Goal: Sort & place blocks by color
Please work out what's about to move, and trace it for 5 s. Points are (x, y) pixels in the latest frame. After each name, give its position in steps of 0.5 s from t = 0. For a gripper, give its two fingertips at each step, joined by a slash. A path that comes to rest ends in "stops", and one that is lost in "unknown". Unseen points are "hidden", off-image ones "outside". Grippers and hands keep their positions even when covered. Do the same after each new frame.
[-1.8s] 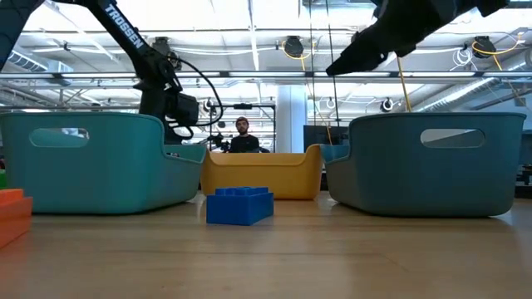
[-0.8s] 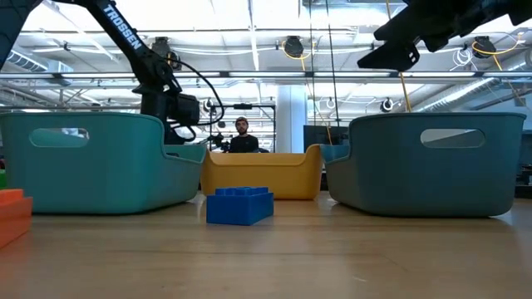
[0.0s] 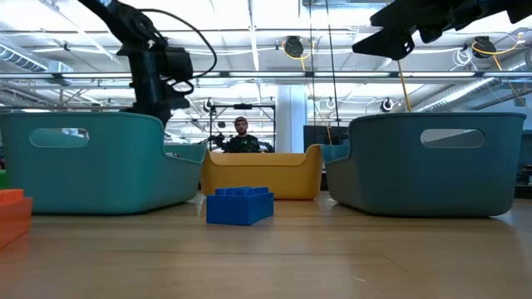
robot's left gripper: (160, 148)/(161, 148) (155, 171)/(168, 173) (153, 190)/(162, 192) (163, 156)/(168, 156) (158, 103)/(163, 98) (124, 104)/(127, 96) (128, 103)/(137, 74) (106, 4)/outside outside (31, 88)/outside (36, 176)/outside
robot's right gripper: (373, 18)/(357, 45) (373, 18)/(357, 45) (373, 19)/(357, 45) (370, 19)/(355, 44) (369, 18)/(354, 43) (369, 15)/(355, 45) (375, 20)/(359, 50) outside/(352, 28) outside/(350, 20) outside/(356, 10) outside/(360, 8)

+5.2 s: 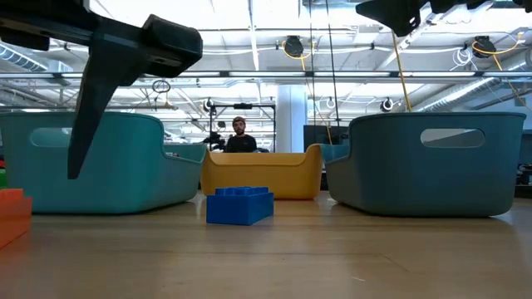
orange block: (10, 218) (10, 218) (15, 220) (118, 70) (167, 96) (158, 115) hidden hidden hidden hidden hidden
robot's left gripper: (63, 175)/outside (56, 226)/outside (12, 235)/outside (125, 80)/(72, 70) (173, 110)/(168, 112) (154, 121)/(157, 120) (142, 140)/(149, 137) (173, 102)/(179, 92) (191, 46)/(198, 35) (80, 70)/(88, 67) (3, 76)/(26, 74)
robot's right gripper: outside/(359, 9) outside/(360, 10) outside/(359, 9) outside/(359, 9) outside/(361, 15) outside/(367, 7) outside outside (363, 10)/(348, 39) (347, 6)/(339, 31) (342, 44)/(337, 56)

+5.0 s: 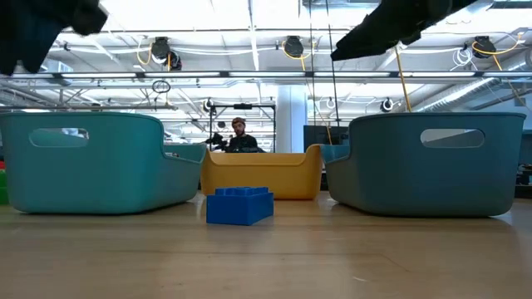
green block: (3, 187) (3, 187) (3, 187) (3, 180) (67, 126) (176, 112) hidden hidden hidden hidden hidden
teal bin: (101, 163) (93, 155) (85, 148) (91, 153) (103, 163) stops
robot's left gripper: (3, 76)/(26, 74) outside outside outside (43, 131)/(54, 132) (198, 107)/(207, 102) (218, 139)/(229, 133) (222, 116)/(239, 111) (202, 133)/(208, 131) (200, 160)/(196, 164) (217, 157)/(214, 160)
robot's right gripper: (342, 44)/(337, 56) (342, 53)/(335, 59) (341, 52)/(335, 59) (336, 54)/(332, 59) (337, 54)/(332, 59) (336, 54)/(332, 59) (335, 56)/(332, 61) (327, 66)/(330, 70) (328, 93)/(334, 92) (328, 96)/(335, 96) (320, 77)/(329, 77)

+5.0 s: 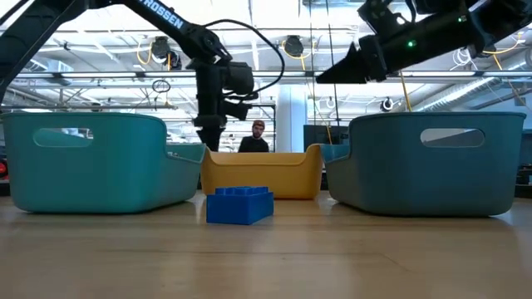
green block: hidden hidden hidden (217, 165) (243, 118) (243, 123) (243, 138) (244, 148) (244, 148) (244, 148) hidden
robot's left gripper: (216, 157)/(213, 160) (222, 167)/(220, 170) (217, 183)/(214, 186) (211, 171)/(210, 172) (244, 114)/(245, 114) (242, 121)/(242, 120) (236, 143)/(236, 143) (242, 145)/(242, 145) (242, 145)/(242, 145) (241, 145)/(241, 145) (232, 142)/(232, 144)
robot's right gripper: (321, 79)/(329, 79) (316, 64)/(326, 64) (320, 77)/(329, 76) (330, 83)/(336, 83) (343, 62)/(348, 66) (353, 57)/(357, 66) (359, 58)/(360, 67) (359, 57)/(360, 66) (360, 56)/(360, 65) (361, 57)/(360, 66) (362, 60)/(361, 69)

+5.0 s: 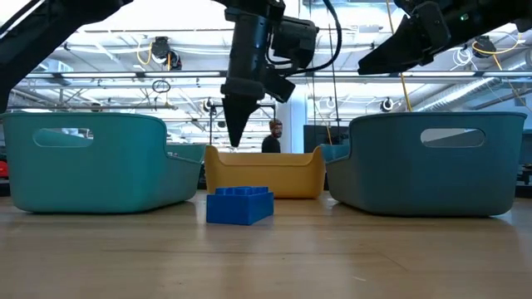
orange block: hidden hidden hidden hidden hidden hidden hidden hidden hidden (396, 66) (273, 52)
robot's left gripper: (232, 141)/(232, 145) (259, 60)/(264, 53) (281, 4)/outside (270, 7)/outside outside outside outside outside outside outside outside
robot's right gripper: (362, 61)/(362, 69) (367, 57)/(362, 70) (371, 26)/(360, 54) (432, 57)/(403, 77) outside outside outside outside outside (430, 53)/(423, 81) outside/(245, 20)

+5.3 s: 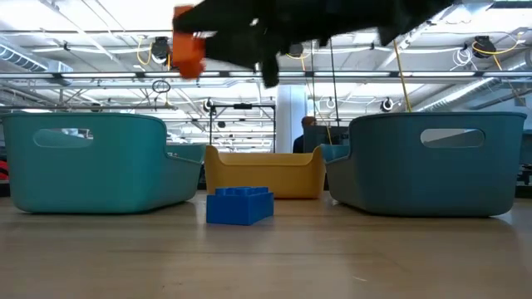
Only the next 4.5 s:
orange block: (188, 42) (146, 74) hidden hidden hidden hidden hidden hidden hidden hidden
blue block: (240, 206) (240, 206) (240, 206) (240, 206) (240, 206) (240, 206) (251, 206) (270, 207) (331, 136) (380, 79)
robot's right gripper: (196, 24)/(203, 43) (155, 60)/(166, 74) (158, 72)/(177, 94) (205, 80)/(208, 91) (282, 60)/(251, 74) (286, 130)/(254, 134) (283, 201)/(247, 191) (299, 206)/(276, 200) (291, 57)/(283, 60) (386, 101)/(377, 103)

